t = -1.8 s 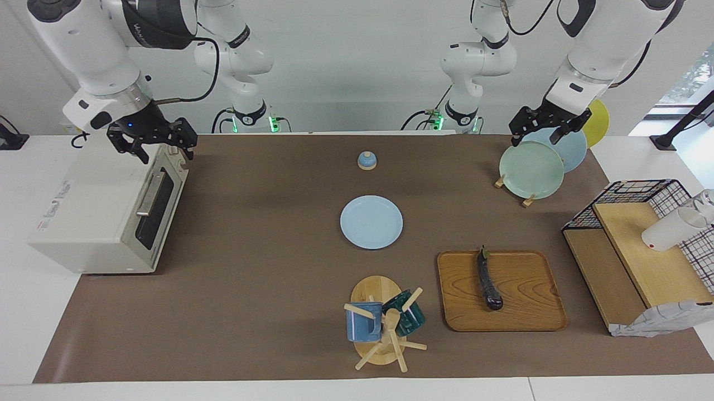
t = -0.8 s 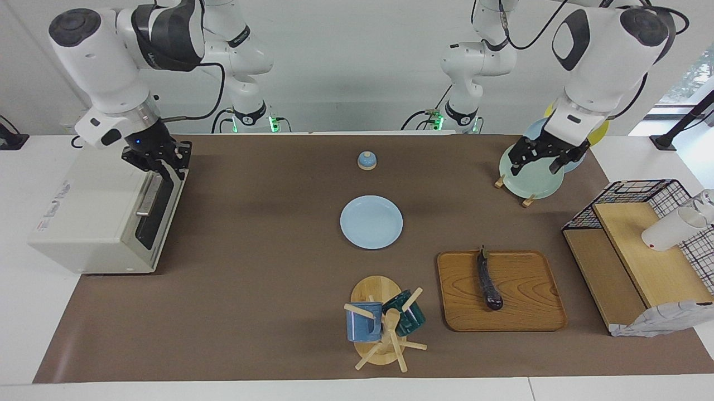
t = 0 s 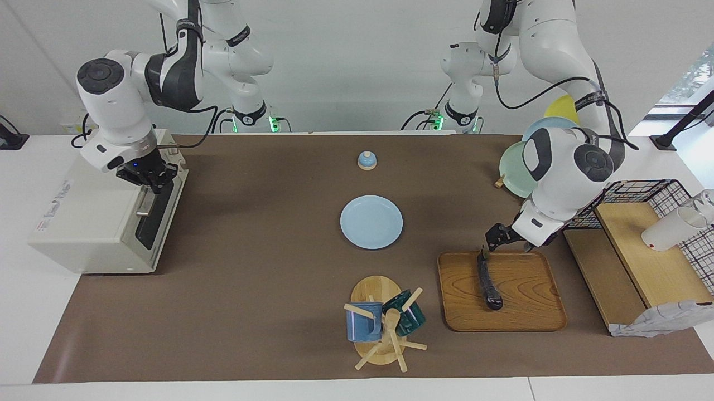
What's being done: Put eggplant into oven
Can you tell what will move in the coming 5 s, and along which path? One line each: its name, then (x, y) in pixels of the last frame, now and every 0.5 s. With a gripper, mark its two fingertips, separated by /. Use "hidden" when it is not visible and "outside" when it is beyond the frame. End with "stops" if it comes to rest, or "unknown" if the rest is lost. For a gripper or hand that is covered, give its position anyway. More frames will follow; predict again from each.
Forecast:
dark purple eggplant: (489, 283) (489, 283) (489, 283) (489, 283) (488, 279) (474, 256) (431, 222) (388, 216) (367, 219) stops
oven door with glass window: (158, 212) (159, 212) (172, 214) (188, 221) (193, 225) stops
robot's left gripper: (494, 247)/(526, 248) (473, 270)/(504, 271) (472, 272)/(503, 274) (471, 272)/(500, 275) (479, 274)/(490, 275) (476, 247)/(484, 248) (412, 208)/(420, 208) (367, 208)/(375, 209) (366, 210)/(376, 211) (395, 211)/(425, 211) (488, 198)/(521, 199)
robot's right gripper: (157, 192)/(157, 191) (159, 192)/(159, 192) (194, 202)/(195, 202) (221, 225)/(221, 225) (228, 228)/(229, 228) (240, 229)/(245, 228) (242, 228)/(256, 226) (240, 227)/(265, 223) (241, 227)/(266, 223) (243, 226)/(269, 221) (314, 204)/(345, 197)

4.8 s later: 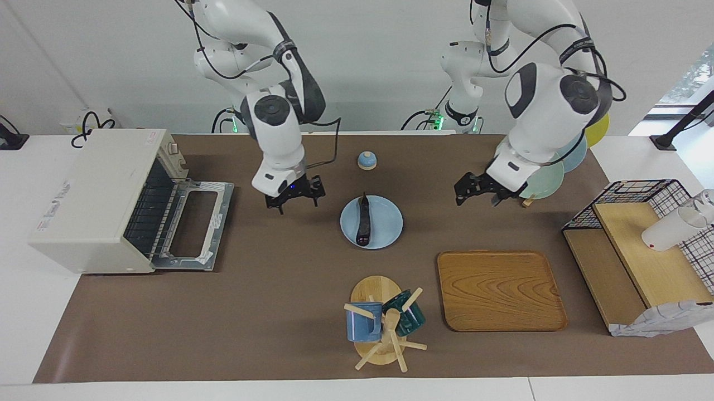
dark purple eggplant: (364, 222) (364, 222) (364, 222) (363, 214) (349, 214) (291, 218) (197, 218) (153, 211) stops
light blue plate: (371, 222) (371, 222) (371, 222) (369, 217) (355, 216) (298, 219) (207, 219) (164, 212) (162, 210) stops
robot's left gripper: (459, 203)/(491, 204) (510, 177)/(544, 177) (515, 154)/(551, 153) (511, 152)/(546, 151) stops
robot's right gripper: (282, 213)/(314, 206) (367, 201)/(396, 194) (385, 214)/(403, 209) (391, 210)/(399, 207) (385, 210)/(386, 210) (332, 213)/(333, 213) (231, 210)/(232, 210) (196, 201)/(197, 201) (195, 202)/(196, 202) (186, 201)/(192, 200) (201, 202)/(209, 200)

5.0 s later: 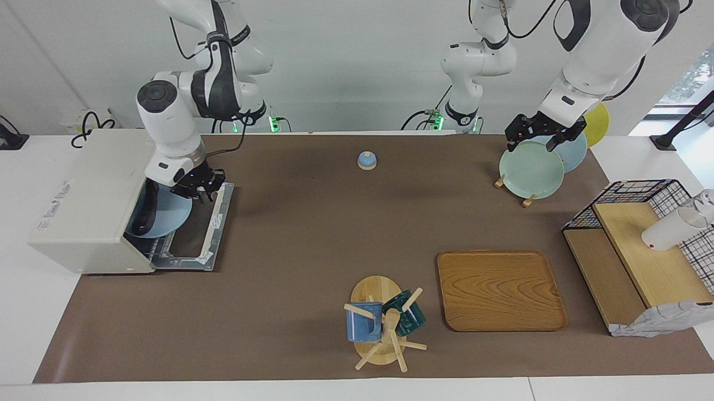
light blue plate: (157, 209) (157, 209) (157, 209) (156, 209) (150, 209) (143, 209) stops
oven door with glass window: (194, 225) (194, 225) (194, 225) (192, 224) (179, 219) (165, 213) (159, 212) stops
robot's right gripper: (203, 202)/(211, 200) (236, 228)/(236, 228) (229, 230)/(229, 230) (226, 230)/(226, 230) (198, 216)/(198, 215) (166, 204)/(167, 204) (158, 182)/(159, 182) (153, 169)/(172, 163) (152, 169)/(193, 161) (152, 168)/(193, 160) (152, 162)/(193, 155)

